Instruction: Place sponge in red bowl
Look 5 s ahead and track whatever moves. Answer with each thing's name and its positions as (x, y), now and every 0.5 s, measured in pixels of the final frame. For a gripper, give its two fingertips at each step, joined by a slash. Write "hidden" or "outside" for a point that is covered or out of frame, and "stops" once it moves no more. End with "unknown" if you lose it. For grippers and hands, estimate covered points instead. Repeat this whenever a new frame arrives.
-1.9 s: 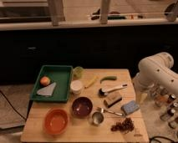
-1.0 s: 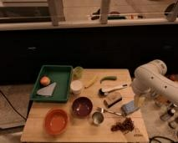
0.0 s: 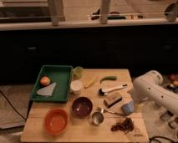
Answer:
robot's right gripper: (137, 113)/(129, 94) (139, 115)/(129, 96) (140, 118)/(129, 99) (141, 118)/(129, 100) (143, 118)/(129, 102) (144, 119)/(129, 103) (146, 119)/(129, 104) (147, 120)/(129, 106) (146, 118)/(129, 104) (142, 117)/(127, 102) (140, 119)/(128, 105)

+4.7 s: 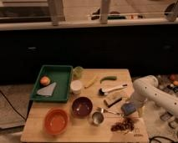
blue sponge: (130, 108) (130, 108) (129, 107) (129, 107) (129, 107) (128, 107) (128, 107) (127, 107) (122, 109) (118, 111) (114, 113)
robot's right gripper: (141, 118)/(127, 103) (137, 117)/(129, 108) (134, 113)/(133, 111) (135, 111)/(134, 110) (136, 108)/(135, 107) (135, 108)/(134, 106) (134, 109)/(131, 105) (129, 108)/(127, 106) (124, 108)/(123, 107) (120, 108)/(119, 107) (116, 110)/(115, 109)

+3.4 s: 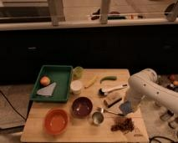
blue sponge: (128, 107) (123, 109) (119, 111) (115, 112) (110, 114) (106, 116) (102, 118) (97, 120) (93, 122) (89, 123) (84, 125)
robot's right gripper: (130, 108)/(128, 106) (125, 108)/(124, 107) (122, 108)/(120, 107) (117, 110)/(116, 109) (111, 110)/(110, 109) (106, 112)/(105, 111) (100, 115)/(98, 115) (95, 119)/(94, 118) (92, 120)/(90, 120) (89, 121)/(87, 121) (85, 122)/(83, 122)

